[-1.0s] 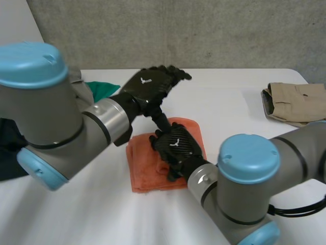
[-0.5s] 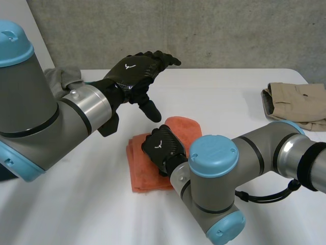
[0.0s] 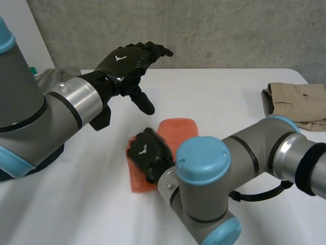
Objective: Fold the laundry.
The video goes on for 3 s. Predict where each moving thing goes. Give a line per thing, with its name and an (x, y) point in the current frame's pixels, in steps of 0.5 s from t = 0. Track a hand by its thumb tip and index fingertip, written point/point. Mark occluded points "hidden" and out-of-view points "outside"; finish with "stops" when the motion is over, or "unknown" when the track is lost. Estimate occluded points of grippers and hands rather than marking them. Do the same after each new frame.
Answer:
orange towel: (165, 156) (162, 158) (162, 158) (162, 158) (162, 158) (193, 114) (218, 79)
left robot hand: (152, 113)/(172, 55) (144, 109)/(162, 52) (150, 143)/(162, 96) (157, 165)/(177, 118) (190, 141)/(238, 75) (184, 123)/(227, 53) (179, 109)/(219, 36)
right robot hand: (150, 180)/(129, 152) (161, 166)/(135, 119) (189, 163)/(176, 121) (184, 173)/(171, 137) (169, 181)/(158, 155) (201, 121)/(195, 92) (228, 73)/(225, 42)

